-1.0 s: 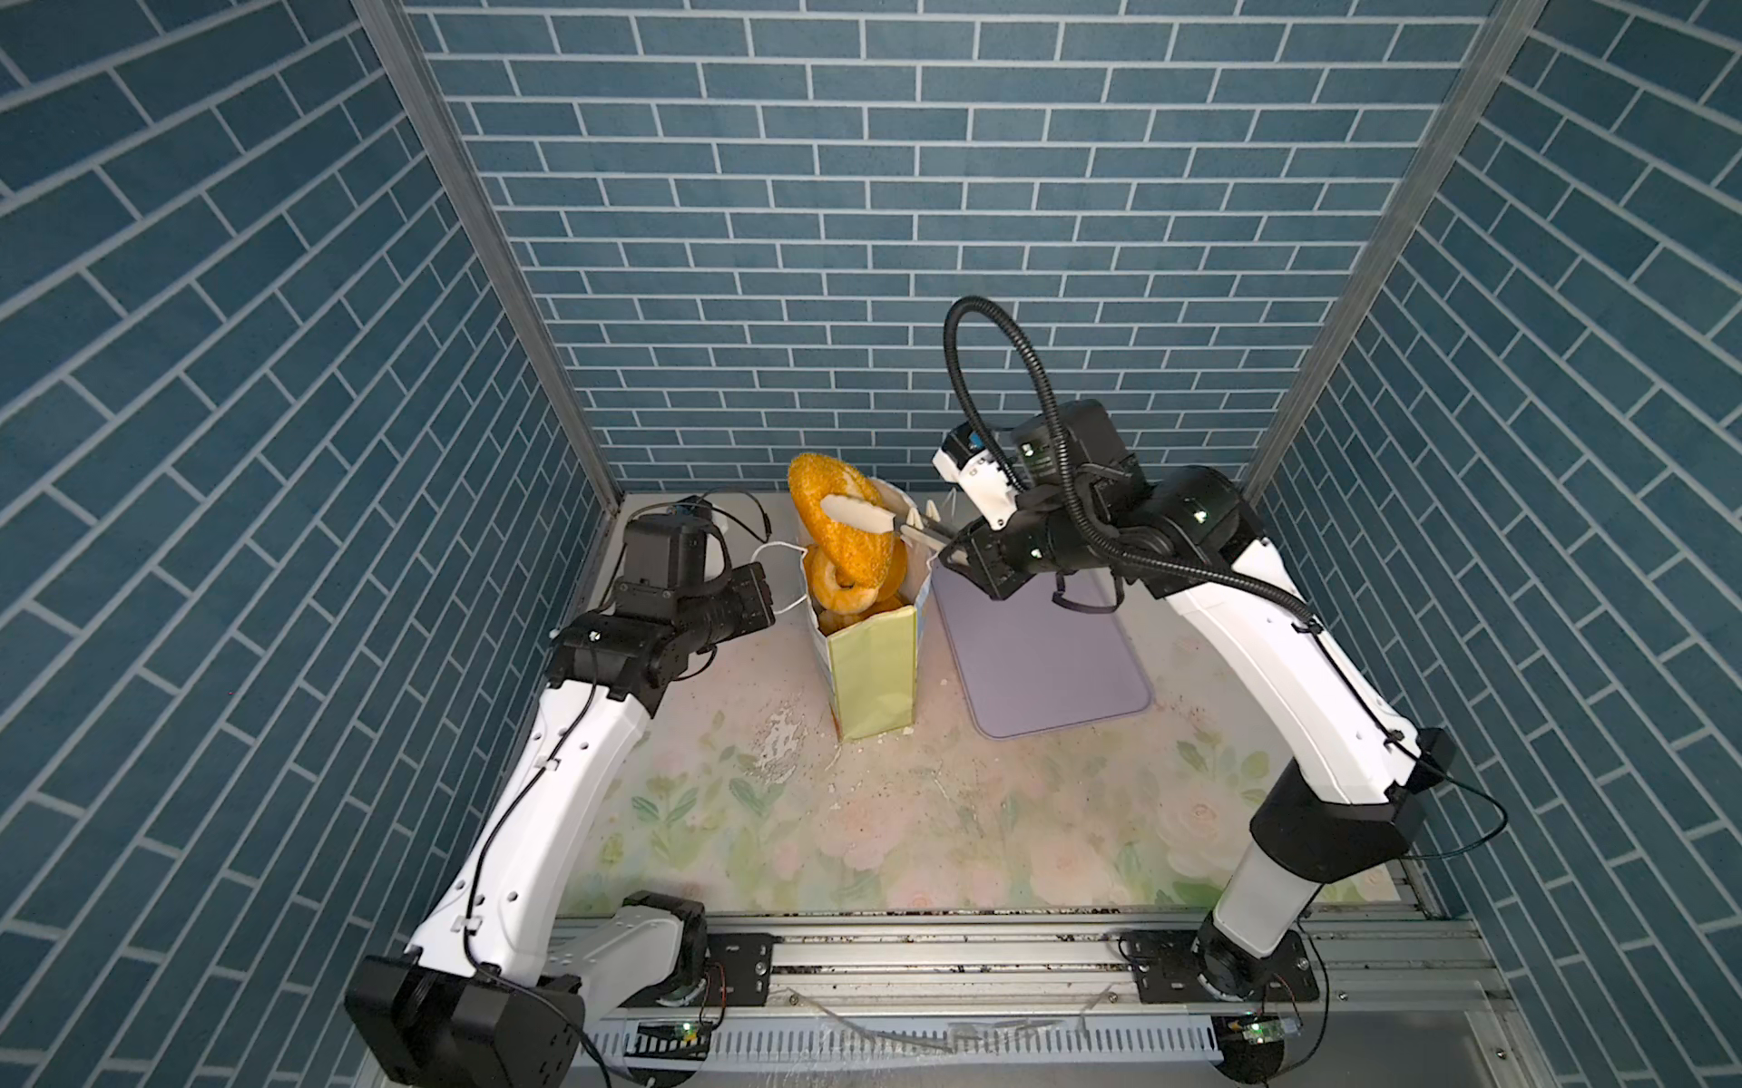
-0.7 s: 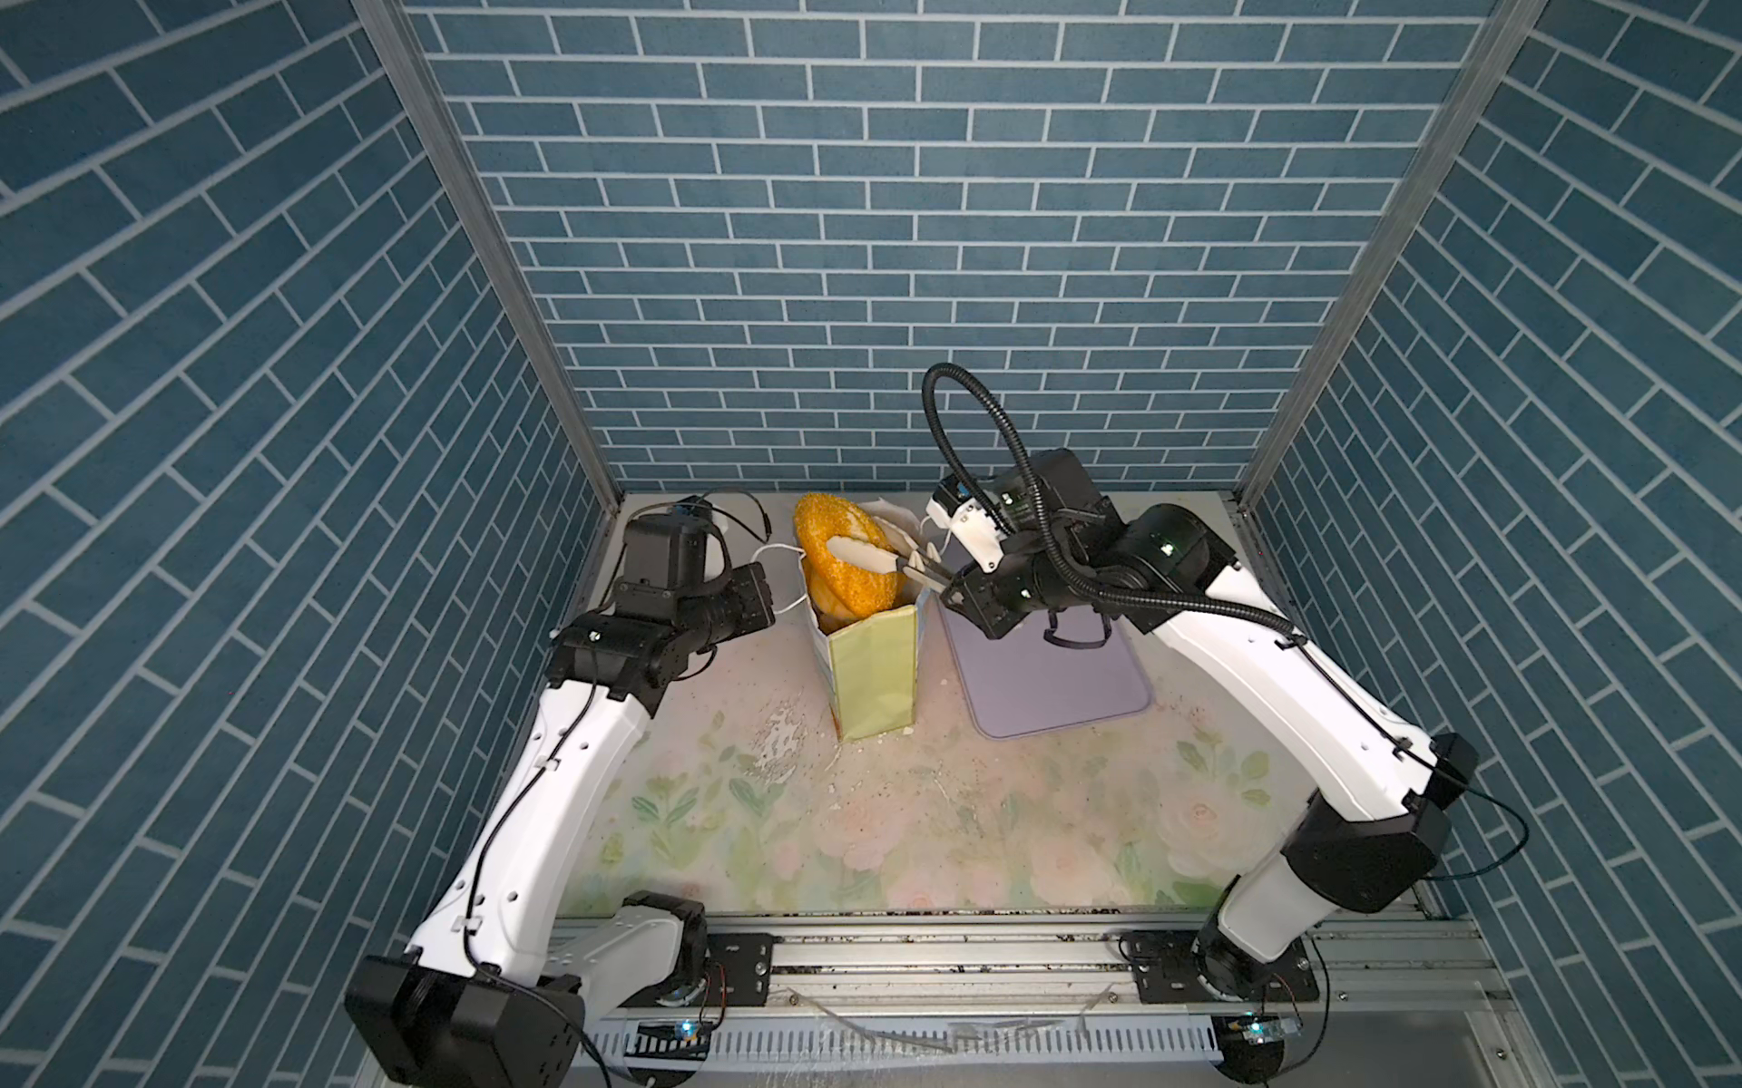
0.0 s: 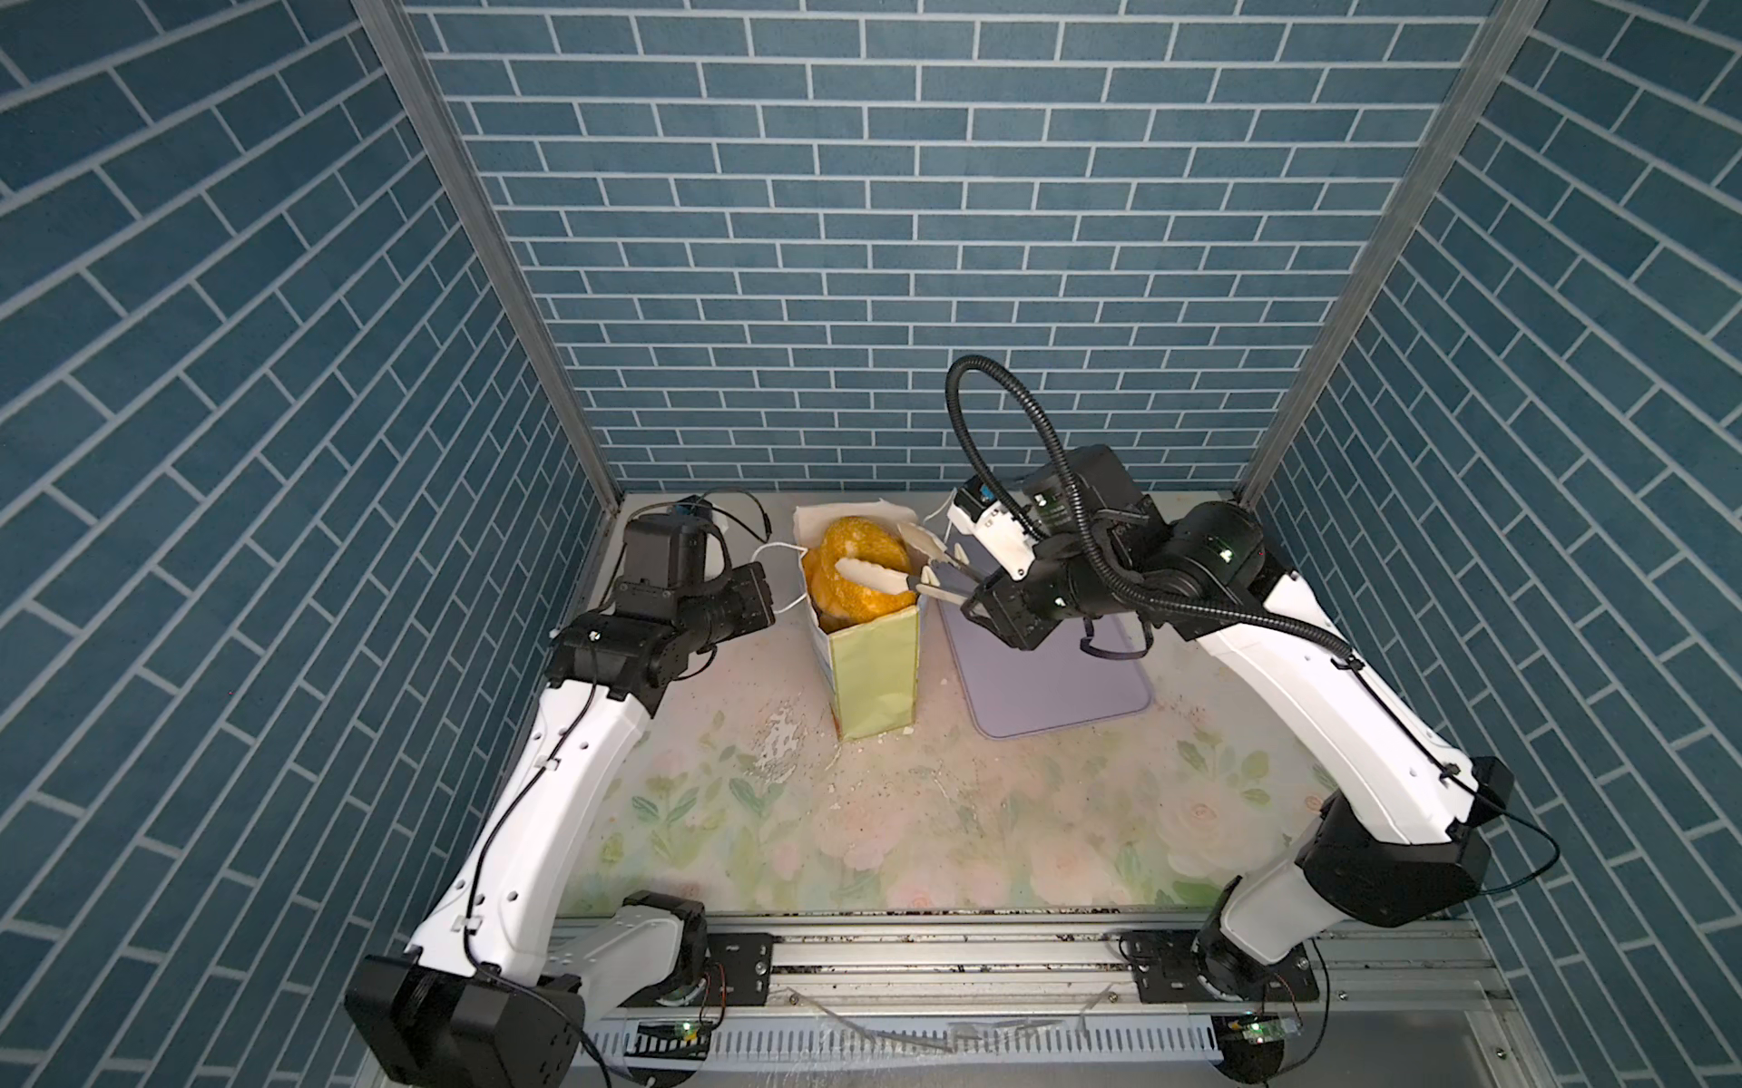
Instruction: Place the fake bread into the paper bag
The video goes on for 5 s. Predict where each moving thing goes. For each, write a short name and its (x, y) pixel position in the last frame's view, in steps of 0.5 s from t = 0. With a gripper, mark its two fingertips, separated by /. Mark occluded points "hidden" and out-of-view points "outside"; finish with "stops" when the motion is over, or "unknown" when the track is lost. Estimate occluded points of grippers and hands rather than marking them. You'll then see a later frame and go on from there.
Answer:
golden fake bread loaf: (857, 571) (846, 585) (836, 590) (838, 604) stops
cream-tipped tongs: (912, 582) (912, 571) (917, 585) (896, 590) (945, 514) (1159, 552) (1203, 610) (1200, 617) (1184, 628) stops
robot's left gripper: (768, 591)/(769, 590) (768, 591)/(769, 590) (769, 588)/(770, 588) (770, 585)/(771, 585) (758, 580)/(772, 576) (646, 555)/(692, 533) (618, 617)/(661, 590) (627, 617)/(668, 591) (634, 623)/(675, 598) (633, 658)/(678, 641) (689, 664)/(734, 662)
robot's right gripper: (966, 612)/(992, 587) (953, 603)/(967, 589) (960, 615)/(972, 602) (934, 615)/(946, 601) (985, 551)/(1000, 539) (1166, 587)/(1185, 584) (1197, 636)/(1215, 638) (1189, 653)/(1210, 655) (1178, 666)/(1217, 671) (1188, 644)/(1256, 659) (1153, 666)/(1216, 674)

